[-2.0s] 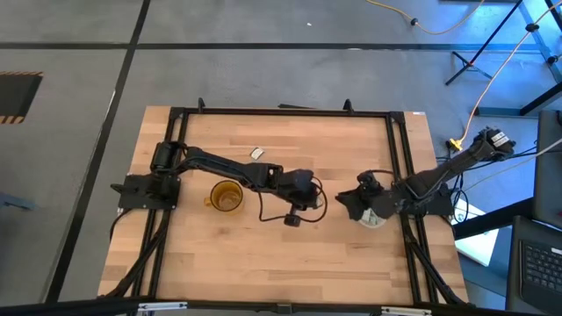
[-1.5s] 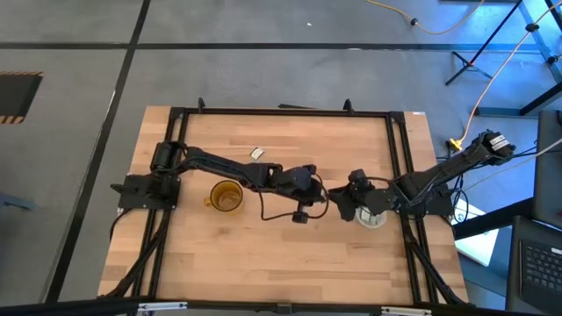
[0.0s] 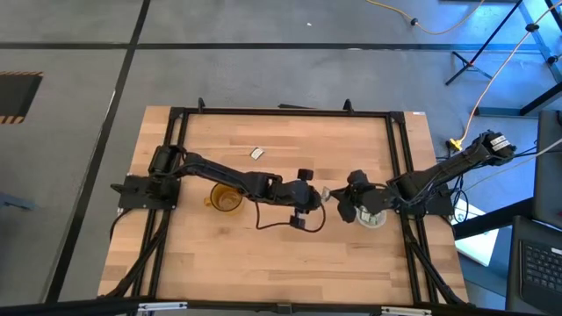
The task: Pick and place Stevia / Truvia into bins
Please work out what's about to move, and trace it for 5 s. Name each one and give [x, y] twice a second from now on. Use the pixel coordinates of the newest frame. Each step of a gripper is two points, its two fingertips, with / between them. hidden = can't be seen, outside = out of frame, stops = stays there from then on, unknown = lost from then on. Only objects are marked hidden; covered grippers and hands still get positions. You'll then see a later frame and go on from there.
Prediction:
white and green sweetener packet: [326, 193] [350, 206] [360, 210] [366, 212] [365, 212] [365, 212] [365, 212] [366, 213] [366, 213] hidden hidden
white and green sweetener packet: [256, 153] hidden hidden hidden [256, 153] hidden hidden hidden [305, 219] [306, 222] [308, 225]
robot's left gripper: [321, 198]/[320, 202] [282, 171]/[282, 178] [274, 162]/[274, 168] [267, 154]/[268, 159] [259, 151]/[261, 157] [256, 154]/[258, 158] [257, 158]/[257, 158] [271, 162]/[271, 162] [305, 214]/[304, 214] [304, 228]/[304, 228] [304, 227]/[304, 228]
robot's right gripper: [329, 194]/[330, 194] [349, 204]/[349, 204] [370, 211]/[370, 211] [372, 211]/[372, 210] [368, 209]/[372, 206] [368, 209]/[372, 206] [368, 209]/[372, 206] [363, 207]/[367, 203] [346, 224]/[346, 215] [325, 227]/[324, 219] [315, 230]/[313, 222]

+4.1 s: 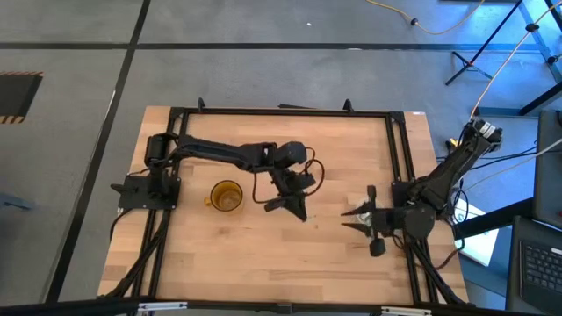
white and green sweetener packet: [305, 219] [306, 223] [308, 226] [314, 225] [344, 213] [366, 213] [366, 213] [366, 213] [369, 215] stops
robot's left gripper: [306, 219]/[305, 220] [304, 228]/[304, 228] [304, 227]/[304, 228] [305, 223]/[301, 225] [271, 203]/[267, 207] [259, 187]/[257, 190] [251, 190]/[249, 193] [249, 181]/[248, 185] [244, 173]/[243, 177] [237, 164]/[236, 168] [228, 157]/[228, 161]
robot's right gripper: [342, 225]/[342, 216] [322, 228]/[321, 220] [314, 231]/[312, 224] [313, 230]/[313, 229] [352, 211]/[352, 211] [370, 211]/[370, 211] [375, 213]/[375, 213] [373, 215]/[376, 212] [366, 204]/[369, 200] [354, 187]/[355, 182] [360, 165]/[361, 160]

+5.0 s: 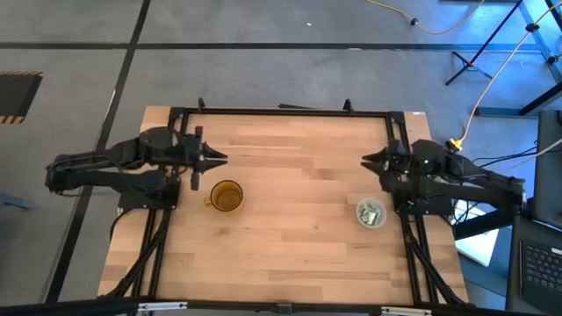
robot's left gripper: [228, 157]/[228, 161] [209, 151]/[209, 155] [209, 151]/[210, 155] [217, 156]/[218, 159] [221, 159]/[222, 162] stops
robot's right gripper: [360, 165]/[361, 160] [378, 159]/[378, 153] [376, 157]/[377, 151] [361, 158]/[362, 152] [354, 161]/[355, 156] stops

